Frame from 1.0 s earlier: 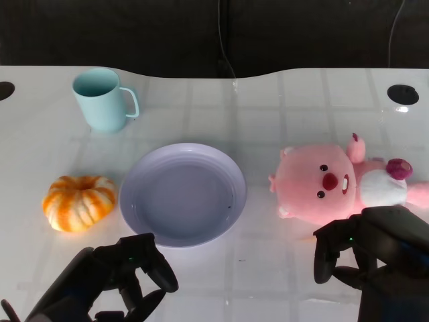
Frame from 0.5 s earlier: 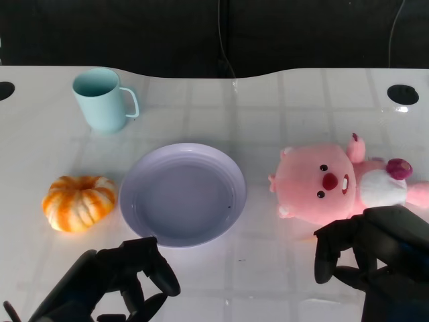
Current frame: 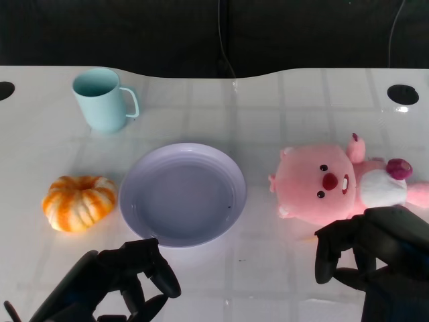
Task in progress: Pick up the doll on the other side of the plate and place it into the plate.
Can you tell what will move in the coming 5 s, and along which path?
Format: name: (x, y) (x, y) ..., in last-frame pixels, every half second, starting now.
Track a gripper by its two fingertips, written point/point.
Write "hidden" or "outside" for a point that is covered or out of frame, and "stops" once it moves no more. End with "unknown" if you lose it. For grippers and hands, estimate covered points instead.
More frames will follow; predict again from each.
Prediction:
pink plush doll: (343, 187) (343, 187) (343, 187) (343, 187) (343, 186) (344, 184) (344, 182) (343, 178) (340, 175) (339, 175) (335, 176)
left gripper: (167, 295)/(178, 296) (171, 298)/(180, 298) (174, 302)/(182, 299) (176, 302)/(184, 299) (177, 302)/(184, 299) (176, 304)/(183, 302) (174, 307)/(182, 304) (174, 309)/(181, 307) (175, 310)/(182, 308) stops
right gripper: (333, 271)/(321, 282) (329, 250)/(303, 235) (348, 233)/(329, 162) (363, 222)/(346, 131) (370, 214)/(353, 131) (366, 210)/(349, 136) (361, 206)/(344, 142) (357, 201)/(341, 144) (352, 196)/(337, 141) (351, 198)/(336, 143) (350, 199)/(332, 144)

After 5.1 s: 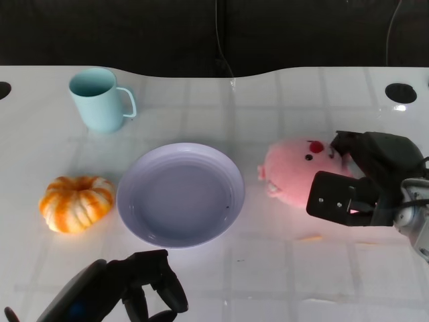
pink plush doll: (334, 176) (322, 148) (302, 123) (258, 131) (206, 158) (184, 186) (179, 195) stops
left gripper: (176, 312)/(184, 311) (176, 312)/(185, 311) (177, 312)/(186, 312) (183, 313)/(192, 313) (190, 314)/(200, 314) (194, 315)/(203, 315) (193, 313)/(203, 313) (194, 310)/(203, 310) (191, 308)/(200, 308) (186, 305)/(195, 305) (181, 313)/(190, 313)
right gripper: (350, 199)/(332, 144) (341, 171)/(323, 116) (323, 146)/(302, 86) (282, 151)/(259, 91) (231, 173)/(207, 119) (219, 186)/(187, 133) (221, 185)/(184, 122) (263, 194)/(224, 118) (299, 217)/(270, 184) (340, 262)/(324, 266) (349, 285)/(337, 293)

